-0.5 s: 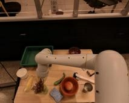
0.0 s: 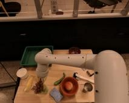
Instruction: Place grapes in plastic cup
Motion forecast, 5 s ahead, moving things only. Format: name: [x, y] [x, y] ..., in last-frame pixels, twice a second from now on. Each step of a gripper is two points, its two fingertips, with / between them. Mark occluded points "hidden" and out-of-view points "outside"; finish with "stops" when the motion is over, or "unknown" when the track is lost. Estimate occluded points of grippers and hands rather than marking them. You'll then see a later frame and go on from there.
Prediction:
bunch of purple grapes: [38, 87] [37, 87] [36, 86] [35, 85] stops
green plastic cup: [43, 90] [41, 91] [40, 92] stops
robot's right gripper: [45, 86]/[37, 83] [46, 86]/[36, 82] [46, 86]/[36, 82] [48, 85]/[34, 80] stops

